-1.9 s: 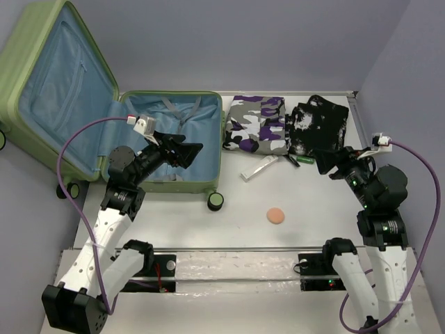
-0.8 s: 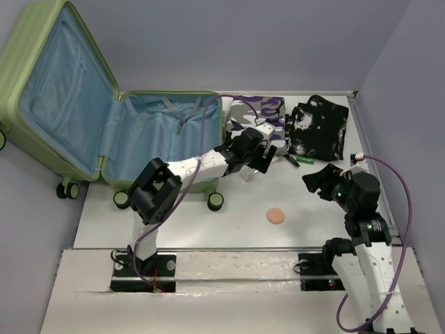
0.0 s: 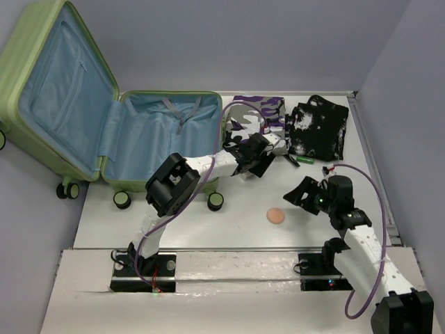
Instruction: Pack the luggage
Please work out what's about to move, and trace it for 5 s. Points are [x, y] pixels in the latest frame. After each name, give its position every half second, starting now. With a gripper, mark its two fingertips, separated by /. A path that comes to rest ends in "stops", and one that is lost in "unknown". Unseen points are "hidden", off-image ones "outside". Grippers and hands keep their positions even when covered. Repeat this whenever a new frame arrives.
long white box: [259, 168] [256, 161] [193, 131] [173, 157] [165, 167] stops
round peach puff: [275, 216] [275, 216] [272, 219] [268, 219] [253, 179] [171, 173] [177, 167] stops
small green tube: [305, 160] [305, 160] [305, 160] [305, 160] hidden hidden [305, 160] [305, 162] [308, 171] [313, 186] [318, 198]
robot's left gripper: [252, 161]/[263, 170] [252, 162]/[256, 165] [191, 134]/[195, 134] [169, 145]/[191, 140] [163, 131]/[187, 132] [156, 131]/[181, 133] [158, 132]/[183, 134] stops
robot's right gripper: [283, 196]/[295, 202] [273, 204]/[286, 208] [268, 210]/[278, 211] [272, 218]/[273, 218] [253, 171]/[253, 171] [200, 144]/[211, 142] [296, 142]/[302, 144] [292, 152]/[299, 154] [283, 159]/[291, 161] [287, 163]/[289, 164] [284, 149]/[284, 149]

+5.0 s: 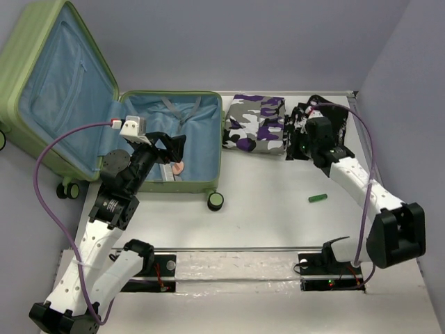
black and white garment: [318, 129] [318, 129] [318, 129] [318, 129] [318, 129] [318, 129] [318, 129] [318, 129] [318, 129] [318, 130] [324, 150]
slim black tube: [289, 153] [181, 174] [177, 174] [176, 174] [176, 174] [176, 174] [176, 174] [176, 174] hidden [176, 174] [176, 174]
small green tube: [318, 198] [322, 207] [325, 213] hidden hidden hidden [195, 115] [182, 141] [175, 154] stops
robot's left gripper: [160, 132]/[184, 135] [169, 133]/[192, 137] [271, 174]/[287, 189] [319, 197]/[330, 218] [324, 204]/[331, 222] [308, 203]/[310, 207] [219, 118]/[223, 119] [165, 137]/[185, 128] [211, 150]/[232, 150] [238, 173]/[258, 179] [253, 176]/[272, 181]
robot's right gripper: [287, 151]/[288, 151] [202, 145]/[217, 142] [323, 106]/[334, 109] [332, 121]/[348, 123] [327, 125]/[343, 127] [328, 128]/[342, 129] [312, 133]/[327, 134] [286, 145]/[303, 147] [336, 137]/[353, 151] [329, 151]/[336, 158] [335, 173]/[337, 174]

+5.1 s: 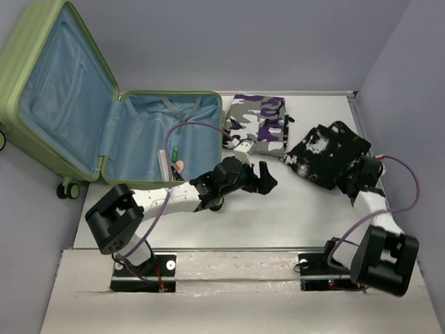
black and white garment: [326, 155] [326, 166] [327, 166] [327, 166] [327, 166] [327, 166] [328, 167] [328, 168] [328, 168] [327, 167] [325, 164]
robot's left gripper: [258, 176]/[277, 182] [270, 183]/[290, 185] [284, 173]/[304, 169] [293, 169]/[294, 169] stops
robot's right gripper: [334, 178]/[335, 180] [325, 176]/[338, 193] [329, 161]/[343, 177] [352, 162]/[364, 182] [349, 162]/[357, 180] [347, 166]/[348, 167] [352, 166]/[360, 186] [339, 173]/[350, 191] [341, 165]/[354, 181] [340, 169]/[352, 186] [339, 164]/[340, 166]

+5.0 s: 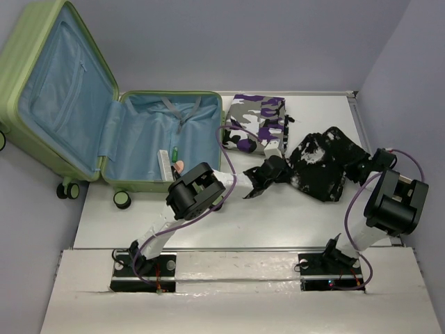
purple camouflage garment: [256, 125] [256, 125] [256, 125] [256, 125] [256, 125] [256, 125] [256, 125] [261, 128] [282, 140] [300, 150] [299, 150]
black and white garment: [325, 164] [322, 160] [303, 141] [256, 138] [186, 147] [172, 147] stops
robot's left gripper: [292, 172]/[293, 172] [295, 160]/[296, 160] [276, 132]/[277, 131] [246, 85]/[247, 85] [113, 147]/[125, 129] [144, 119]/[162, 108] [205, 146]/[225, 143] [227, 155]/[247, 155] [240, 154]/[262, 156] [258, 148]/[278, 151] [261, 147]/[279, 149]
robot's right gripper: [339, 164]/[340, 166] [343, 148]/[345, 151] [317, 125]/[319, 127] [274, 84]/[275, 86] [166, 129]/[176, 135] [193, 106]/[208, 110] [281, 133]/[297, 142] [274, 141]/[280, 144] [305, 163]/[306, 164] [315, 162]/[328, 176] [321, 152]/[331, 167]

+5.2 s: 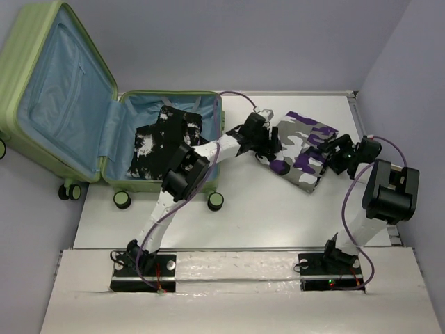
green hard-shell suitcase: [104, 111] [104, 111] [104, 111] [104, 111] [104, 111] [104, 110] [107, 108] [139, 123] [162, 133] stops
purple camouflage garment: [298, 150] [290, 146] [280, 141] [225, 126] [180, 134] [180, 134] [180, 134] hidden hidden hidden hidden
robot's left gripper: [266, 150]/[279, 152] [266, 159]/[271, 159] [259, 146]/[264, 146] [155, 111]/[172, 104] [110, 137]/[134, 123] [51, 181]/[75, 158] [48, 145]/[48, 144] [141, 141]/[157, 142] [175, 111]/[183, 112] [87, 104]/[87, 104] [96, 134]/[96, 134]
robot's right gripper: [320, 147]/[326, 160] [315, 152]/[316, 153] [299, 130]/[300, 132] [218, 96]/[223, 99] [205, 121]/[221, 123] [225, 130]/[240, 126] [228, 156]/[241, 150] [226, 154]/[240, 150] [247, 146]/[247, 146] [246, 150]/[246, 150] [249, 157]/[249, 157]

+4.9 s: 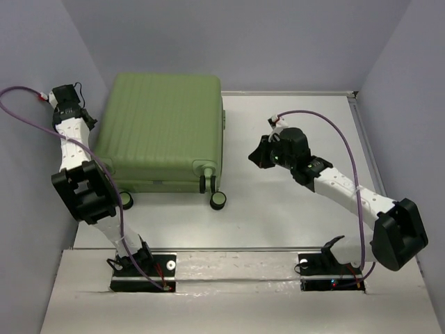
green hard-shell suitcase: [163, 134] [175, 137] [204, 136] [213, 136] [215, 136] [214, 136] [213, 137] [218, 142] stops
robot's left gripper: [89, 130]/[89, 130] [116, 151]/[116, 151] [173, 176]/[173, 176] [145, 133]/[145, 133] [151, 77]/[151, 77] [146, 89]/[146, 89] [151, 132]/[151, 132] [177, 181]/[177, 181] [183, 187]/[183, 187] [158, 177]/[172, 173] [127, 114]/[140, 106]
robot's right gripper: [248, 156]/[248, 156] [244, 136]/[244, 136] [263, 114]/[263, 114] [279, 83]/[280, 83] [267, 168]/[267, 168] [271, 167]/[271, 167] [272, 140]/[272, 140] [247, 98]/[253, 100] [241, 73]/[245, 73] [292, 158]/[292, 158] [287, 166]/[287, 166]

